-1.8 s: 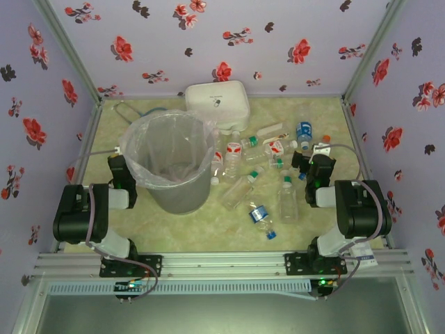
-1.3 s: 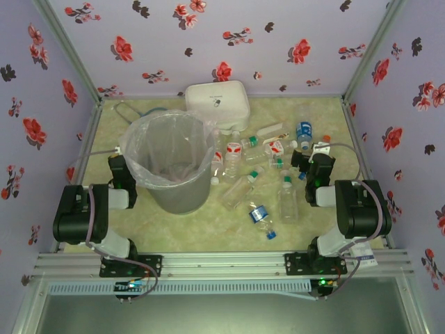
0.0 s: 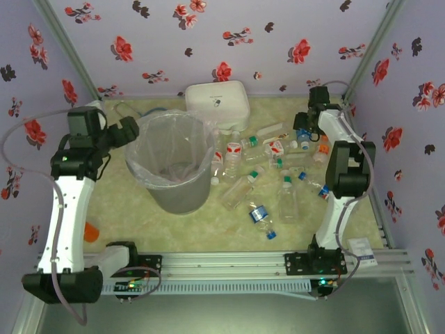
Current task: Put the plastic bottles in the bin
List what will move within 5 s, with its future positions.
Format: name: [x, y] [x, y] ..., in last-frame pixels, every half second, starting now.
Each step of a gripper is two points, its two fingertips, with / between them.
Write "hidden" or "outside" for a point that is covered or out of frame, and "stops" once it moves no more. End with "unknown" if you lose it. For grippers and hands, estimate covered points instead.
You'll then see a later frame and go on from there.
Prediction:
blue-label bottle with white cap: [304, 127] [304, 127] [303, 127] [303, 127] [302, 126] [303, 126] [296, 120] [245, 111] [194, 103] [185, 130] [186, 162]
robot's left gripper: [101, 132]/[127, 120] [120, 139]/[139, 132] [126, 142]/[141, 137] [125, 144]/[143, 137] [116, 149]/[134, 142] [121, 153]/[131, 149] [130, 150]/[135, 148] [133, 142]/[136, 140] [134, 138]/[137, 137] stops
robot's right gripper: [300, 127]/[318, 130] [300, 126]/[311, 127] [306, 120]/[312, 121] [307, 110]/[327, 111] [296, 122]/[314, 123] [298, 122]/[309, 124] [304, 111]/[312, 112] [287, 73]/[295, 74] [197, 81]/[204, 79] [176, 136]/[183, 131] [172, 139]/[188, 128]

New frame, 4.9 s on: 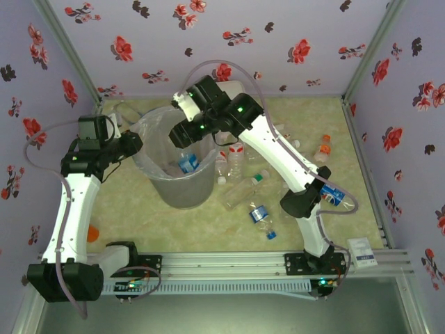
blue-label bottle with white cap: [186, 159] [186, 175] stops
red-label clear bottle: [236, 157] [236, 157] [236, 157] [236, 157] [236, 157] [236, 157] [236, 157] [236, 156] [236, 155] [238, 141] [241, 118]
robot's right gripper: [174, 139]/[188, 129] [190, 117]/[207, 108] [240, 130]/[256, 129] [232, 150]/[249, 151] [227, 153]/[245, 153] [229, 150]/[246, 150] [231, 148]/[244, 147] [234, 139]/[247, 139] [227, 149]/[244, 149] [231, 152]/[244, 151] [238, 112]/[251, 112]

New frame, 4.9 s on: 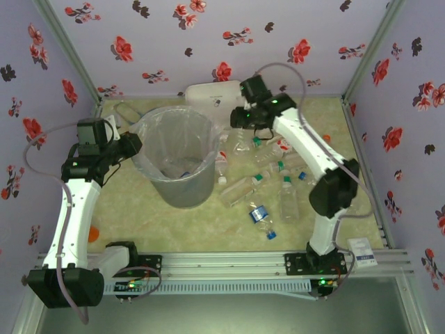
grey bin with plastic liner: [178, 155] [178, 155] [179, 155] [179, 156] [179, 156] [179, 156] [179, 155] [181, 155] [187, 155] [193, 154] [195, 154]
red-label clear bottle: [241, 127] [219, 106] [185, 133] [181, 160] [181, 160] [181, 160] [181, 160] [182, 160] [188, 159] [193, 159] [193, 161]
red-label clear bottle: [221, 156] [221, 156] [222, 156] [222, 156] [222, 156] [223, 154] [224, 153] [224, 147] [219, 119] [213, 107] [202, 153]
robot's left gripper: [134, 138]/[136, 137] [136, 137]/[138, 136] [137, 136]/[139, 135] [137, 136]/[139, 135] [137, 136]/[139, 135] [137, 136]/[139, 135] [137, 136]/[139, 135] [137, 136]/[139, 135] [142, 134]/[145, 133] [155, 130]/[157, 129] [155, 130]/[158, 129]
robot's right gripper: [236, 123]/[249, 123] [212, 91]/[224, 89] [177, 140]/[187, 134] [171, 158]/[192, 146] [206, 108]/[229, 103] [232, 135]/[249, 140] [212, 151]/[230, 155] [221, 141]/[232, 144] [245, 97]/[257, 99] [196, 99]/[208, 97] [189, 129]/[209, 122]

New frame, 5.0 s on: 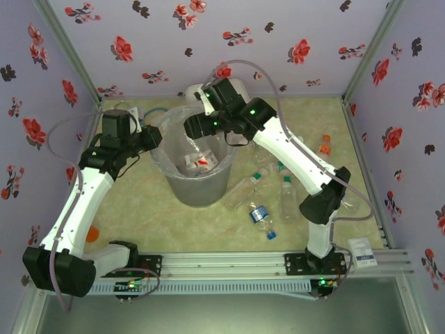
robot's right gripper: [190, 129]/[210, 122] [240, 113]/[261, 113] [273, 124]/[296, 133] [268, 122]/[289, 131] [273, 127]/[292, 136] [277, 126]/[290, 133] [284, 108]/[300, 116] [277, 127]/[297, 136] [284, 125]/[298, 133] [279, 123]/[296, 135] [278, 122]/[290, 131]

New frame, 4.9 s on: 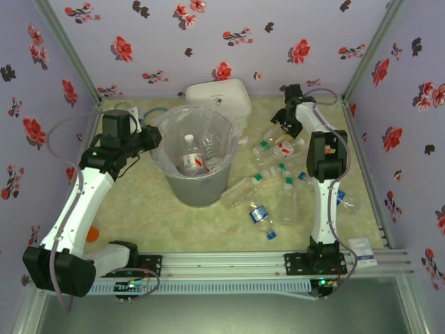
clear bottle with green neck band: [276, 136] [280, 115] [273, 74] [208, 108] [211, 142] stops
small orange-cap bottle: [323, 149] [323, 149] [323, 149] [323, 149] [323, 149] [323, 149] [323, 149] [323, 149] [326, 148] [323, 130] [287, 110]
robot's right gripper: [278, 125]/[290, 135] [284, 102]/[295, 109] [278, 51]/[291, 56] [201, 88]/[213, 82] [195, 132]/[212, 122] [206, 116]/[232, 102] [309, 115]/[335, 125] [320, 142]/[340, 152] [319, 145]/[331, 153] [330, 127]/[340, 134] [274, 78]/[285, 82]

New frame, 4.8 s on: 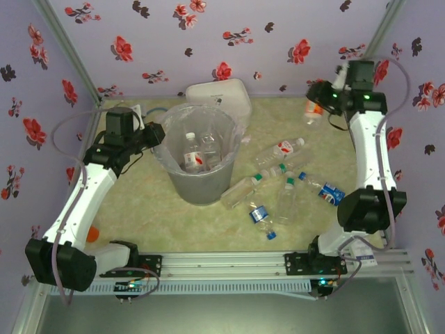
small orange-cap bottle: [315, 106] [245, 115] [202, 121] [201, 123] [206, 126] [212, 128] [210, 132] [201, 151] [197, 163] [197, 165] [197, 167]
robot's right gripper: [310, 94]/[321, 100] [215, 83]/[226, 83] [192, 114]/[210, 110] [212, 98]/[234, 94] [186, 121]/[207, 110] [200, 131]/[211, 125] [201, 142]/[221, 133] [286, 117]/[309, 120] [336, 171]/[351, 191] [337, 183]/[342, 206] [341, 187]/[343, 200]

